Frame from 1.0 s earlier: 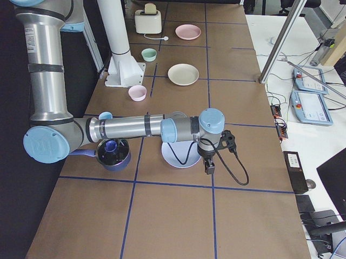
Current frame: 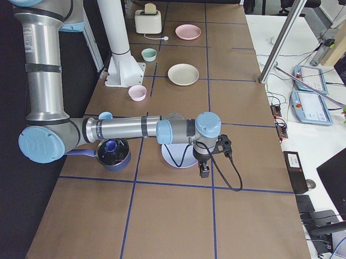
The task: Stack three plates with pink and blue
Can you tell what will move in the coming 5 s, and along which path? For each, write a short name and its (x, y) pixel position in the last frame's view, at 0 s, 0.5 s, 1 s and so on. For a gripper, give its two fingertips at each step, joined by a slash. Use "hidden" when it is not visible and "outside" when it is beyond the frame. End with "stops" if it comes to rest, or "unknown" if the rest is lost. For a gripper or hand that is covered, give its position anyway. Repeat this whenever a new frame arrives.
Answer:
pink plate: (188, 32) (188, 32) (189, 32) (190, 32) (191, 34) (191, 45) (190, 54) (187, 63) (184, 71) (183, 74) (183, 74)
right gripper (near arm): (205, 178)/(204, 174) (203, 179)/(202, 175) (201, 180)/(200, 176) (200, 179)/(199, 175) (200, 178)/(198, 175) (200, 176)/(198, 173) (198, 174)/(197, 171) (194, 171)/(193, 168) (191, 169)/(190, 165) (186, 171)/(186, 167) (183, 172)/(183, 168)
left gripper (far arm): outside outside (194, 19)/(194, 17) (192, 23)/(192, 22) (191, 28)/(191, 27) (192, 38)/(192, 37) (194, 45)/(194, 43) (195, 45)/(195, 43) (196, 46)/(196, 44) stops

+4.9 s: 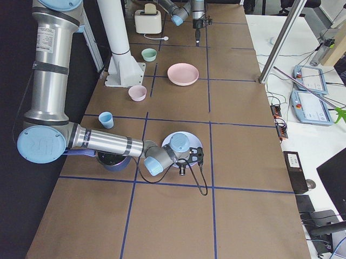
blue plate: (182, 150) (185, 140) (183, 106) (180, 69) (182, 71) stops
right gripper (near arm): (182, 175)/(182, 171) (186, 162)/(186, 159) (184, 124)/(184, 122) (183, 83)/(183, 81) (182, 83)/(182, 81) (186, 88)/(187, 86) (195, 100)/(196, 97) (208, 141)/(207, 137) (205, 151)/(205, 148) (203, 162)/(202, 159) (202, 167)/(201, 163)
left gripper (far arm): (198, 45)/(198, 43) (198, 44)/(198, 42) (199, 42)/(199, 40) (200, 41)/(200, 39) (200, 41)/(200, 39) (201, 38)/(201, 36) (203, 31)/(203, 29) (203, 12)/(203, 10) outside outside outside

